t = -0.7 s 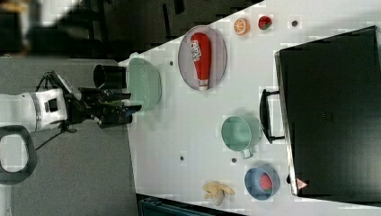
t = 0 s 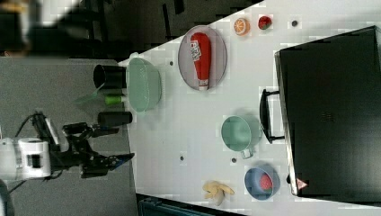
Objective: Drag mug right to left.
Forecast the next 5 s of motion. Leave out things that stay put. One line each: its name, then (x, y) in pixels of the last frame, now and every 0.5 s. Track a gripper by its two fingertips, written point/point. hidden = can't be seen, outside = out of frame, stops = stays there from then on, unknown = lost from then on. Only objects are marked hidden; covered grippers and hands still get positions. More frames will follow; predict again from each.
green mug: (241, 135) (241, 135) (241, 135) (241, 135) (241, 135) (236, 135) (229, 135) (217, 136) (204, 135) (192, 133) (181, 133)
robot gripper: (119, 130)/(134, 155) (167, 138)/(178, 147) (201, 142)/(209, 142) (216, 140)/(222, 141) (231, 139)/(235, 140) (226, 136)/(230, 137) (218, 134)/(221, 135) (206, 133)/(209, 134) (193, 132)/(196, 133) (181, 131)/(185, 132) (171, 132)/(175, 132)

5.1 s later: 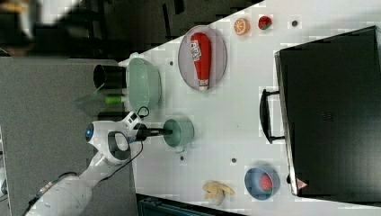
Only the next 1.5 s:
green mug: (179, 132) (172, 134) (168, 135) (168, 135)
robot gripper: (169, 132)/(173, 132) (163, 134)/(167, 135) (146, 132)/(151, 133) (121, 127)/(127, 127)

